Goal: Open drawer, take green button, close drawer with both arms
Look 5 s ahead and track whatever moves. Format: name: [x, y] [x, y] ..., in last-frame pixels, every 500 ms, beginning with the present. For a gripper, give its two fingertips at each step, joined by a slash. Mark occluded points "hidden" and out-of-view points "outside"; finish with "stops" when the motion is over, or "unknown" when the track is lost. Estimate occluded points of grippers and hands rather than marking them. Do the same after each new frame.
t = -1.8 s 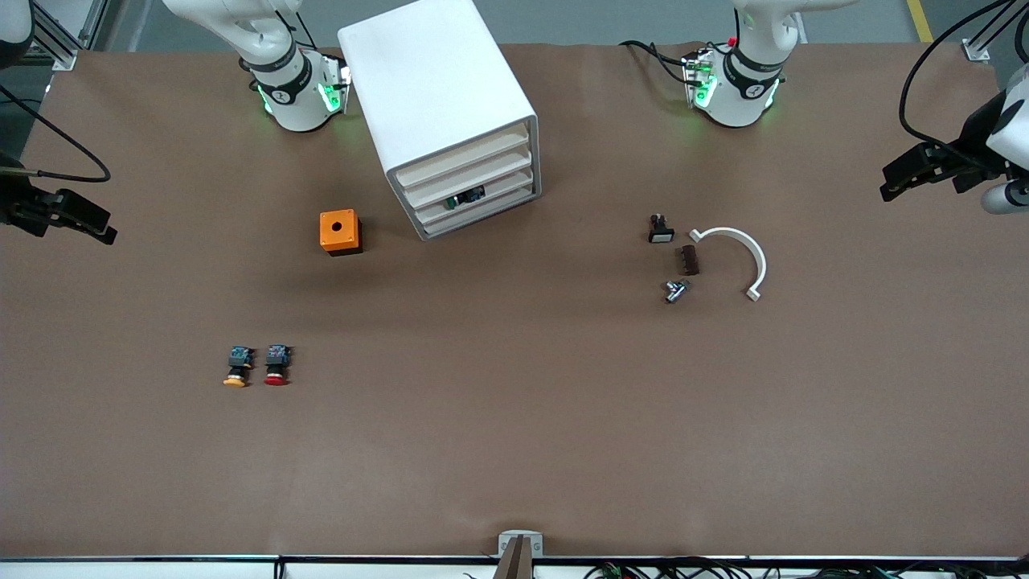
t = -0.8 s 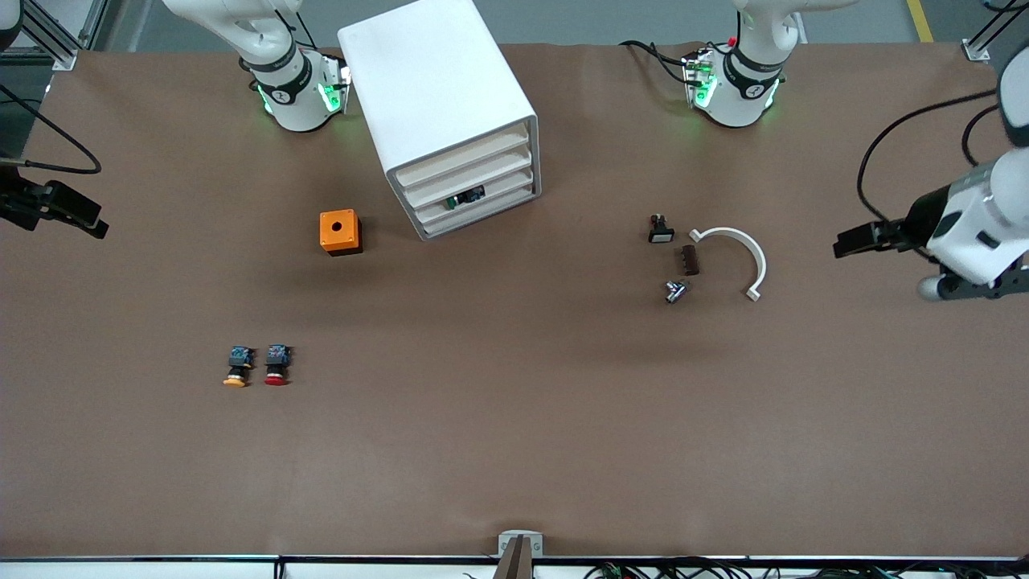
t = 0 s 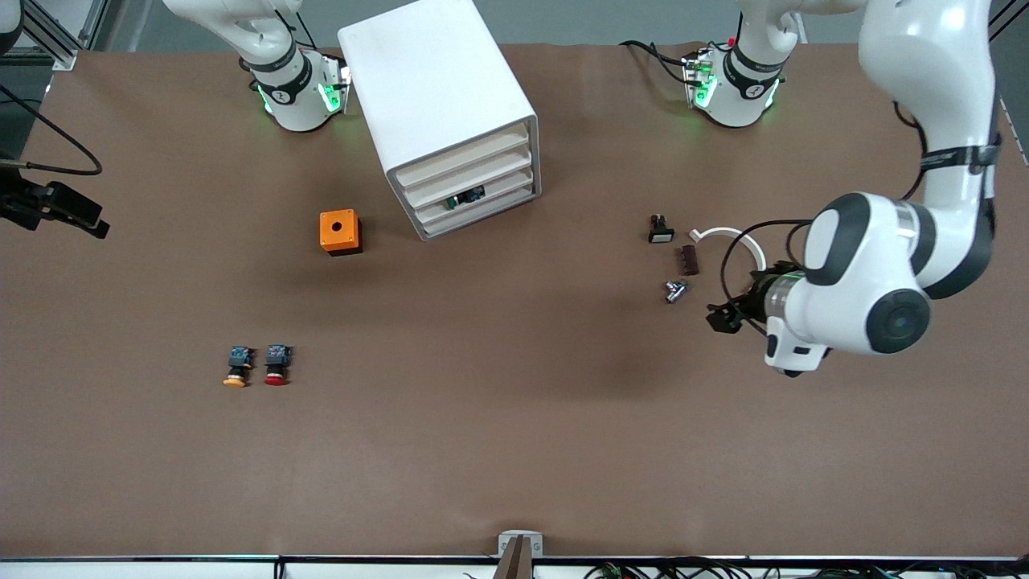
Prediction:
green button: [466, 198] [466, 198] [466, 198] [466, 198] [466, 198] [466, 198] [466, 198] [477, 222] [494, 260] [498, 270] [498, 270]
white drawer: [452, 148] [452, 148] [452, 148] [452, 148] [452, 148] [452, 148] [452, 148] [463, 172] [481, 209] [486, 219] [486, 219]
robot's left gripper: [710, 308]/[748, 277] [644, 299]/[669, 260] [582, 269]/[595, 231] [539, 242]/[538, 207] [522, 219]/[519, 193] [512, 203]/[507, 185] [502, 188]/[500, 180] [510, 209]/[509, 205] [539, 260]/[538, 253] [551, 288]/[548, 255] [611, 325]/[611, 282]
robot's right gripper: [40, 225]/[104, 232] [43, 224]/[106, 231] [66, 221]/[121, 236] [126, 207]/[166, 239] [180, 202]/[211, 242] [221, 202]/[252, 244] [265, 204]/[296, 245] [305, 209]/[332, 253] [374, 218]/[396, 264] [435, 236]/[454, 279] [469, 243]/[486, 282]

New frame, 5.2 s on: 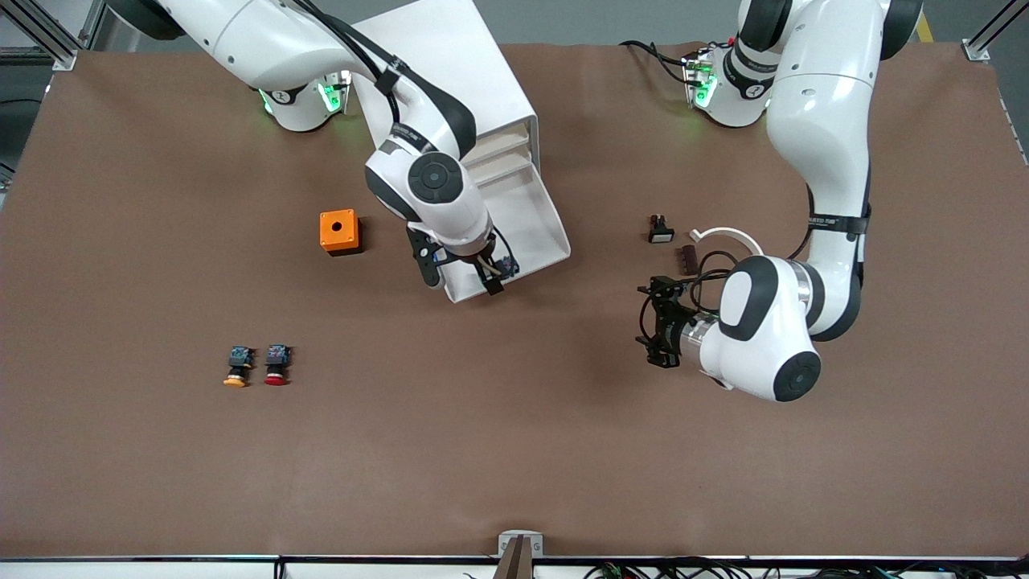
green button: [498, 270] [498, 270] [498, 271] [480, 283] [420, 308] [360, 336] [297, 368] [305, 362] [311, 358] stops
white drawer: [486, 219] [486, 219] [486, 219] [486, 219] [486, 219] [484, 215] [476, 199] [460, 166] [452, 148] stops
robot's left gripper: [637, 335]/[639, 289] [648, 339]/[659, 290] [643, 347]/[667, 304] [625, 351]/[652, 311] [568, 347]/[600, 315] [526, 315]/[567, 300] [491, 274]/[530, 260] [463, 230]/[502, 216] [455, 216]/[493, 203] [507, 293]/[546, 271] [646, 352]/[687, 319]
robot's right gripper: [478, 246]/[494, 284] [491, 248]/[506, 285] [495, 258]/[504, 280] [483, 264]/[492, 280] [430, 272]/[447, 283] [345, 334]/[365, 337] [285, 363]/[305, 364] [293, 358]/[311, 359] [301, 353]/[320, 355] [277, 359]/[319, 367] [210, 351]/[256, 352]

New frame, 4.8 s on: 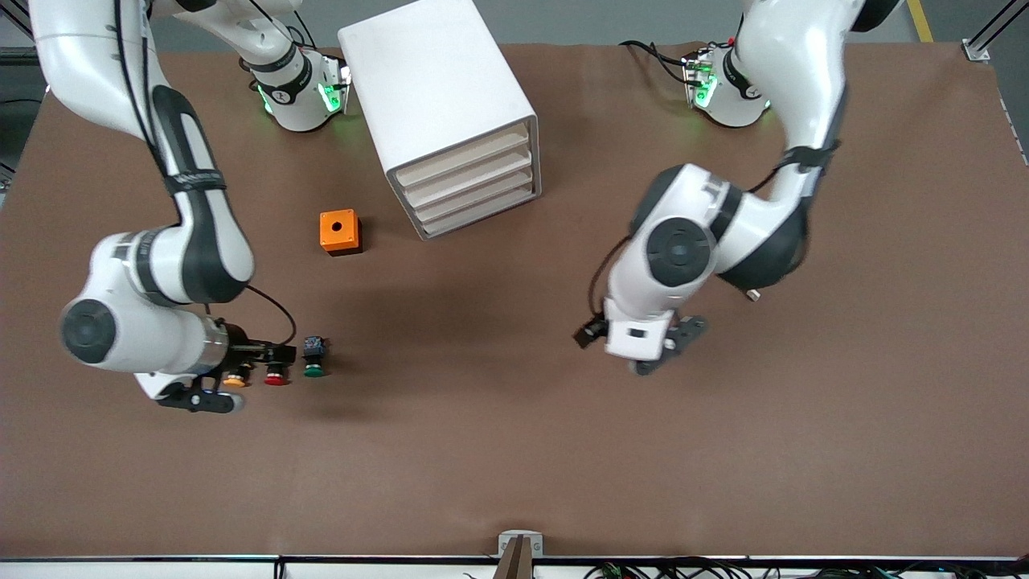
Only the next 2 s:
robot's left gripper: [585, 336]/[625, 306] [714, 352]/[759, 320] [856, 309]/[913, 285] [907, 242]/[975, 227] [889, 191]/[956, 177]
robot's right gripper: [247, 351]/[292, 356] [185, 343]/[234, 341] [105, 307]/[164, 308] [42, 256]/[107, 262] [30, 233]/[94, 241]

